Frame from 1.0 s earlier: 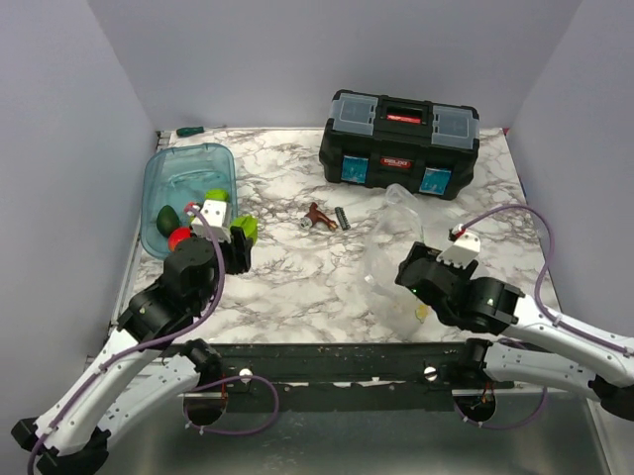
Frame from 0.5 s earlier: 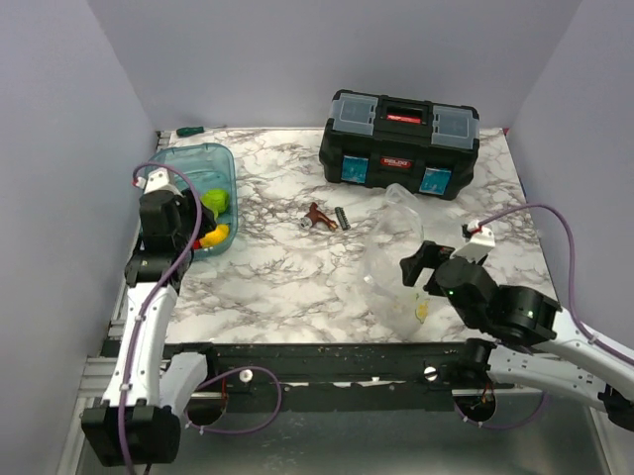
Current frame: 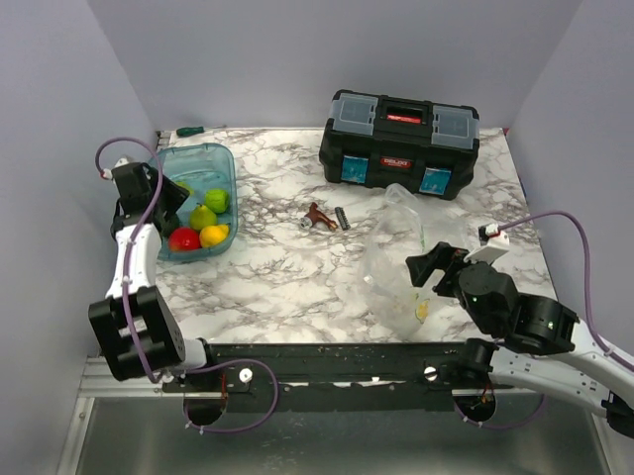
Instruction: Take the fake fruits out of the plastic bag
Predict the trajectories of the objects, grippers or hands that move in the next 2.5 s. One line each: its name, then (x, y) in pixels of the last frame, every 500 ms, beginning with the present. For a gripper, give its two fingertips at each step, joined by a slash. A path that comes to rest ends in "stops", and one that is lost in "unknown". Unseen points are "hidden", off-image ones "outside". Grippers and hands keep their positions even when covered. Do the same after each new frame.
green starfruit: (181, 191) (183, 196) (184, 206) hidden (172, 188) (172, 188)
robot's left gripper: (176, 201)/(185, 190) (182, 205)/(190, 193) (182, 215)/(193, 193) (215, 183)/(236, 169) (257, 188)/(286, 202) (198, 192)/(231, 220)
robot's right gripper: (409, 257)/(442, 263) (406, 258)/(440, 264) (404, 260)/(438, 264) (410, 242)/(445, 247) (439, 212)/(472, 219) (487, 201)/(512, 212)

